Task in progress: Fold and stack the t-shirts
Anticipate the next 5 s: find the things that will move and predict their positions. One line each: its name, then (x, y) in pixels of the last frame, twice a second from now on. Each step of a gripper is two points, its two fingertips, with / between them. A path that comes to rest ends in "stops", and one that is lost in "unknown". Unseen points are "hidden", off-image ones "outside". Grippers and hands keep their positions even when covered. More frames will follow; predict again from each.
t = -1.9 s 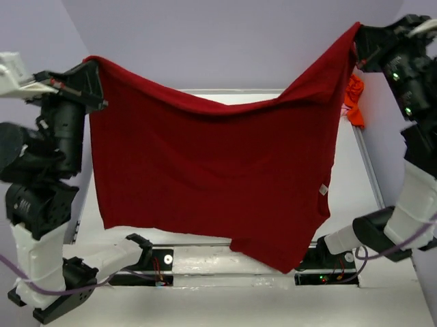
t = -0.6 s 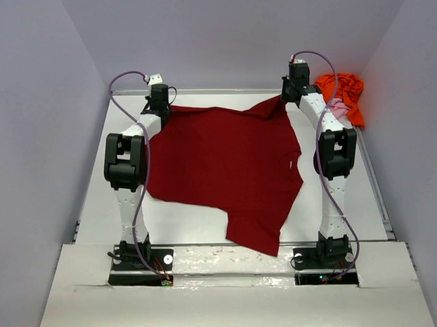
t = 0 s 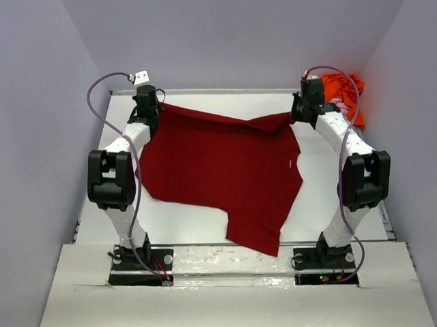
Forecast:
dark red t-shirt: (225, 168) (226, 173) (227, 177) (227, 177) (227, 177) (229, 175) (235, 167) (240, 161) stops
left gripper: (156, 106)/(160, 106) (159, 118)/(162, 119) (159, 128)/(162, 129) (141, 116)/(163, 118) (154, 118)/(184, 118) (168, 123)/(199, 121) (166, 123)/(199, 122) (165, 130)/(198, 127) (167, 153)/(194, 159) (169, 168)/(191, 178) (168, 171)/(190, 180)
right gripper: (290, 119)/(294, 120) (291, 135)/(294, 137) (291, 149)/(294, 151) (283, 150)/(291, 151) (270, 151)/(282, 152) (262, 143)/(275, 143) (267, 131)/(280, 132) (273, 127)/(285, 128) (272, 144)/(283, 146) (269, 154)/(280, 156) (268, 156)/(278, 158)

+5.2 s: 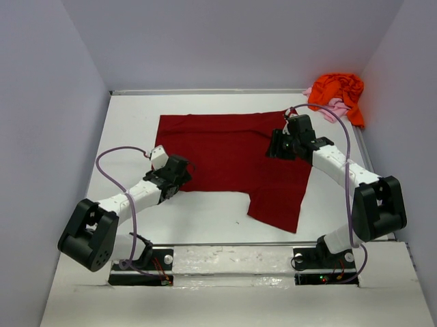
left gripper: (167, 170)/(190, 180) (180, 180)/(184, 183) (188, 163)/(193, 165) (200, 149)/(206, 151) (190, 154)/(200, 156) (193, 155)/(197, 157) stops

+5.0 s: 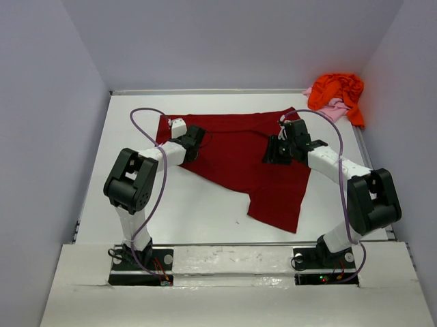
dark red t-shirt: (244, 159) (244, 159) (244, 159) (245, 159) (246, 158) (246, 156) (246, 154) (245, 153) (244, 153) (243, 152) (243, 149)
left gripper: (192, 155)/(196, 157) (190, 151)/(195, 153) (190, 151)/(195, 153) (190, 148)/(194, 149) (185, 134)/(189, 135) (177, 126)/(181, 127) (167, 124)/(171, 125) (160, 123)/(164, 124) stops
right gripper: (263, 162)/(273, 163) (263, 162)/(273, 163) (263, 162)/(273, 163) (262, 173)/(273, 175) (277, 191)/(287, 197) (281, 200)/(291, 207) (275, 200)/(285, 206) (271, 206)/(281, 211) (269, 217)/(278, 220) (272, 216)/(278, 218) (280, 198)/(283, 200)

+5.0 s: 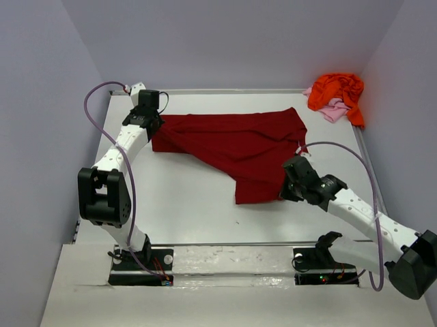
dark red t-shirt: (243, 149) (237, 142) (236, 138) (236, 138) stops
left gripper: (158, 123)/(162, 125) (158, 125)/(162, 127) (158, 126)/(162, 127) (160, 125)/(164, 127) (164, 123)/(169, 125) (168, 121)/(172, 123) (163, 121)/(170, 123) (148, 113)/(175, 115) (159, 122)/(189, 120) stops
right gripper: (281, 196)/(284, 198) (276, 167)/(280, 168) (299, 153)/(302, 155) (292, 143)/(295, 144) (287, 132)/(290, 134) (286, 125)/(289, 126) (282, 122)/(286, 123) (279, 124)/(285, 125) (265, 138)/(276, 140) (263, 147)/(274, 148) (261, 143)/(273, 144)

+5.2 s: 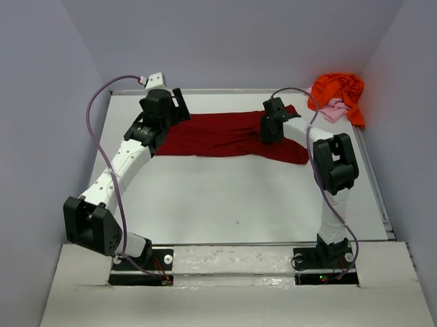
dark red t-shirt: (235, 134) (235, 134) (235, 134) (235, 134) (235, 134) (235, 134) (235, 134) (241, 140) (240, 160) (233, 181) (233, 181)
left gripper: (156, 121)/(189, 119) (156, 121)/(189, 119) (156, 121)/(189, 119) (155, 121)/(188, 118) (152, 122)/(185, 118) (141, 123)/(178, 116) stops
right gripper: (261, 141)/(272, 142) (259, 131)/(271, 132) (257, 118)/(269, 119) (258, 122)/(270, 123) (230, 120)/(240, 121) (191, 132)/(202, 131) (182, 145)/(195, 146) (191, 157)/(203, 158) (204, 189)/(215, 189) (207, 208)/(218, 208) (222, 159)/(233, 162)

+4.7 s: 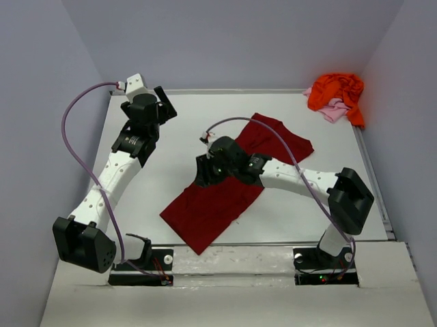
dark red t-shirt: (233, 181) (233, 181) (233, 181) (231, 176) (226, 170) (218, 166) (215, 166) (215, 166) (216, 166) (219, 164) (225, 162)
left gripper: (139, 122)/(175, 114) (140, 122)/(176, 114) (140, 122)/(176, 114) (140, 122)/(176, 114) (140, 122)/(176, 115) (141, 122)/(177, 115) (141, 122)/(178, 115) (141, 122)/(177, 115) (141, 122)/(177, 114) (144, 124)/(179, 118) (151, 129)/(186, 126)
right gripper: (197, 183)/(207, 186) (239, 144)/(250, 147) (257, 138)/(268, 140) (261, 139)/(272, 140) (255, 132)/(266, 134) (237, 120)/(248, 122) (215, 130)/(226, 132) (197, 175)/(209, 174) (194, 203)/(205, 201) (200, 203)/(212, 201) (213, 192)/(225, 191)

